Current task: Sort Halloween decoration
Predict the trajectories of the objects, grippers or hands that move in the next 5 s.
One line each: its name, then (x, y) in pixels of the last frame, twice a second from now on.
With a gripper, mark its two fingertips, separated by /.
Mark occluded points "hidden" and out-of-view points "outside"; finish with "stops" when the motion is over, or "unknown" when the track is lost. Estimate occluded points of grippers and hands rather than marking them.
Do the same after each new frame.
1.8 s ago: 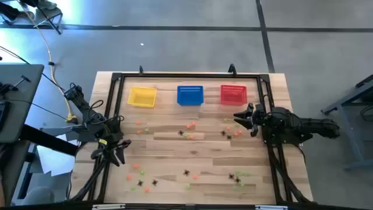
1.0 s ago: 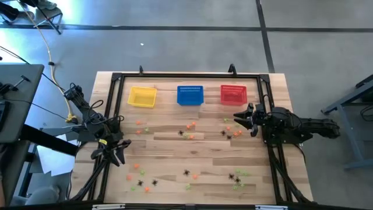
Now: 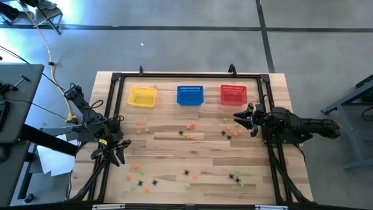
robot's left gripper: (123, 165)/(119, 167) (123, 165)/(119, 167) (123, 165)/(119, 167) (123, 165)/(119, 167) (123, 165)/(119, 167) (123, 165)/(119, 167) (123, 165)/(119, 167) (123, 165)/(119, 167) (123, 165)/(119, 167) (123, 165)/(119, 167) (136, 152)/(132, 155)

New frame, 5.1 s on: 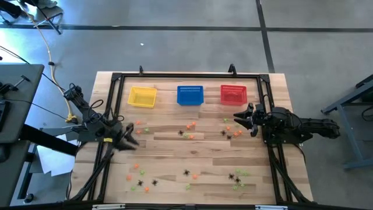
robot's left gripper: (140, 144)/(137, 148) (140, 112)/(141, 115) (140, 112)/(141, 115) (138, 109)/(140, 113) (135, 105)/(138, 108) (138, 108)/(140, 112) (133, 102)/(135, 107) (138, 107)/(139, 112) (145, 113)/(146, 118) (150, 107)/(152, 112) (152, 102)/(154, 106)
robot's right gripper: (234, 120)/(234, 115) (234, 119)/(234, 115) (234, 119)/(234, 115) (234, 120)/(234, 115) (234, 119)/(234, 115) (234, 119)/(234, 115) (234, 119)/(234, 115) (234, 120)/(234, 115) (235, 110)/(236, 107) (239, 101)/(238, 101) (241, 102)/(240, 102)

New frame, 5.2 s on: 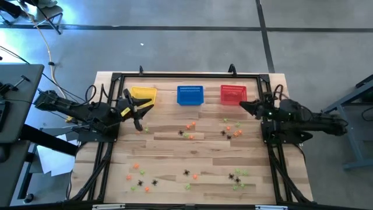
robot's right gripper: (238, 104)/(239, 103) (236, 111)/(240, 109) (237, 121)/(242, 119) (236, 126)/(240, 124) (234, 125)/(238, 123) (236, 125)/(238, 124) (236, 124)/(236, 124) (227, 98)/(227, 98) (238, 93)/(238, 93) (237, 99)/(237, 99) (234, 99)/(238, 98)

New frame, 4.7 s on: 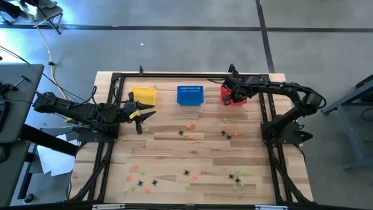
robot's right gripper: (235, 99)/(236, 98) (234, 97)/(238, 96) (222, 104)/(227, 102) (222, 127)/(227, 125) (221, 133)/(225, 132) (223, 134)/(227, 133) (219, 132)/(219, 132) (200, 102)/(200, 102) (190, 95)/(190, 95) (190, 97)/(191, 96) (188, 95)/(191, 93)

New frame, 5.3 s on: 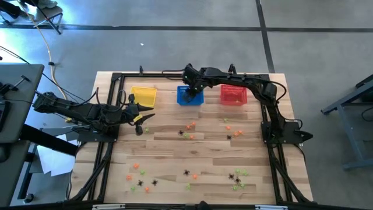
robot's left gripper: (154, 109)/(155, 114) (154, 109)/(155, 114) (153, 107)/(154, 112) (152, 95)/(155, 99) (168, 90)/(170, 94) (170, 82)/(173, 86) (171, 85)/(173, 89) (179, 87)/(181, 90) stops
robot's right gripper: (189, 95)/(192, 92) (190, 96)/(193, 93) (189, 96)/(193, 90) (187, 102)/(189, 95) (188, 101)/(190, 94) (182, 99)/(185, 92) (178, 95)/(181, 88) (179, 94)/(180, 89) (182, 91)/(183, 86) (184, 90)/(186, 86) (185, 92)/(187, 88)

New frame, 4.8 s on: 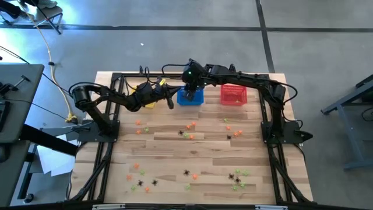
robot's left gripper: (181, 87)/(181, 88) (180, 87)/(182, 90) (180, 85)/(182, 90) (183, 87)/(185, 92) (184, 89)/(186, 94) (183, 92)/(184, 96) (174, 92)/(176, 97) (159, 96)/(161, 100) (151, 92)/(154, 95) (150, 89)/(153, 92) (150, 87)/(153, 90)
robot's right gripper: (185, 90)/(187, 86) (184, 92)/(186, 88) (182, 91)/(184, 87) (183, 91)/(185, 87) (181, 92)/(183, 88) (196, 98)/(199, 95) (216, 114)/(218, 110) (221, 120)/(224, 118) (226, 121)/(229, 118) (225, 121)/(228, 118) (225, 119)/(225, 119)

